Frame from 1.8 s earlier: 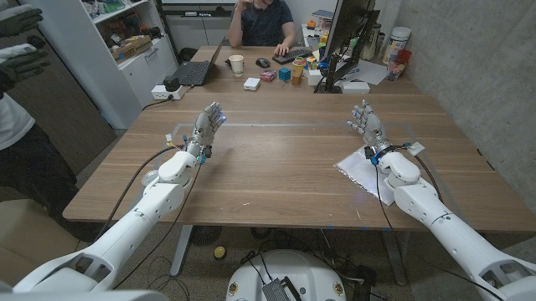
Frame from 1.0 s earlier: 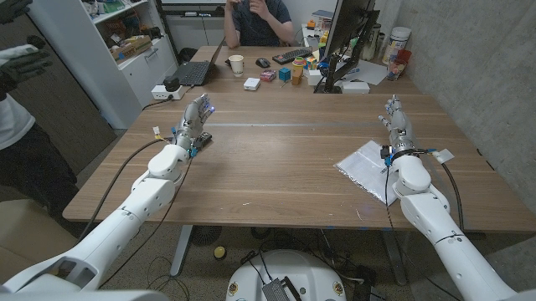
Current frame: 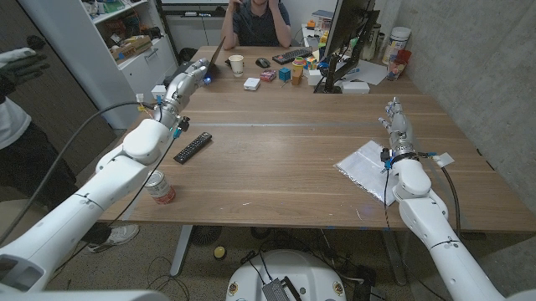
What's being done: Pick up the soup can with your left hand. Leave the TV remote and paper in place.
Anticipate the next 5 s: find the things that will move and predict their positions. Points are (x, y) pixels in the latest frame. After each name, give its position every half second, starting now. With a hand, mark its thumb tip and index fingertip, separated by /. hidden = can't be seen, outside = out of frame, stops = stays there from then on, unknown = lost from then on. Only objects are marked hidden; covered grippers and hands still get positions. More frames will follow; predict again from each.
left robot hand: (205, 70)/(206, 60) (204, 61)/(204, 48) (198, 61)/(199, 45) (189, 66)/(192, 47) (173, 82)/(173, 58) (154, 98)/(150, 73) (148, 111)/(142, 85) (154, 125)/(149, 101) (160, 139)/(157, 116) (158, 149)/(156, 128) (158, 158)/(156, 138)
right robot hand: (379, 120)/(386, 108) (375, 122)/(383, 110) (372, 121)/(379, 109) (368, 119)/(375, 107) (363, 116)/(369, 103) (358, 111)/(364, 98) (355, 108)/(361, 96) (354, 105)/(360, 92) (353, 102)/(359, 89) stops
bare human hand on the left: outside (232, 2)/(230, 0) (234, 3)/(234, 0) (235, 3)/(237, 0) (234, 2)/(237, 0) (236, 3)/(239, 0) (241, 6)/(244, 3) (244, 7)/(248, 6) (247, 8)/(252, 8) (250, 9)/(255, 5) (252, 10)/(257, 3)
bare human hand on the right: (270, 1)/(268, 0) (272, 1)/(271, 0) (273, 1)/(272, 0) (273, 2)/(272, 0) (272, 2)/(271, 0) (272, 2)/(270, 0) (270, 2)/(267, 0) (264, 4)/(261, 0) (258, 5)/(254, 1) (255, 8)/(250, 2) (253, 10)/(247, 4)
gloved human hand on the right: (32, 51)/(46, 57) (24, 48)/(39, 55) (21, 45)/(38, 52) (19, 41)/(38, 47) (19, 35)/(40, 40) (21, 30)/(40, 38) (18, 26)/(38, 35) (18, 24)/(35, 32) (17, 22)/(33, 28) stops

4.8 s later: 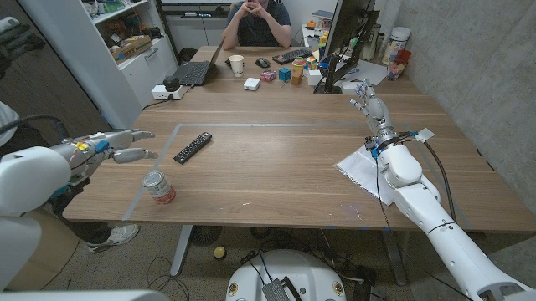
red and white soup can: (158, 186) (158, 186) (158, 186) (158, 186) (158, 186) (158, 186) (160, 187) (162, 190) (162, 195) (162, 200) (158, 195)
left robot hand: (157, 156)/(155, 135) (159, 161)/(157, 142) (161, 167)/(159, 148) (157, 171)/(159, 154) (158, 173)/(161, 157) (162, 175)/(168, 158) (169, 178)/(177, 163) (171, 184)/(181, 171) (166, 193)/(179, 181) (161, 201)/(177, 191) (154, 197)/(173, 188)
gloved human hand on the right: (15, 19)/(30, 27) (14, 19)/(29, 26) (14, 19)/(28, 25) (12, 18)/(27, 24) (9, 15)/(24, 21) (8, 13)/(22, 20) (9, 13)/(23, 20) (11, 12)/(26, 20) (12, 12)/(27, 19) stops

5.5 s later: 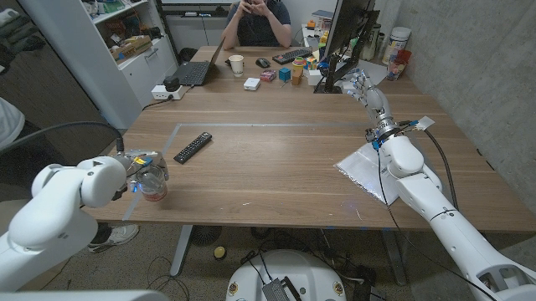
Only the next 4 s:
red and white soup can: (152, 183) (141, 170) (129, 154) (122, 140) (125, 131) (137, 122) (135, 110) stops
left robot hand: (145, 185)/(166, 176) (132, 171)/(156, 161) (120, 154)/(144, 147) (113, 141)/(137, 133) (117, 133)/(141, 123) (130, 125)/(151, 112) (128, 113)/(148, 99) stops
bare human hand on the left: (250, 8)/(253, 4) (245, 8)/(249, 7) (242, 7)/(246, 6) (241, 5)/(246, 3) (240, 3)/(245, 1) (240, 2)/(244, 0) (239, 2)/(242, 0) (240, 4)/(244, 1) (241, 5)/(246, 3)
bare human hand on the right: (254, 8)/(249, 4) (258, 6)/(254, 2) (257, 8)/(253, 5) (257, 7)/(253, 4) (259, 5)/(255, 2) (265, 2)/(261, 0) (270, 6)/(273, 1) stops

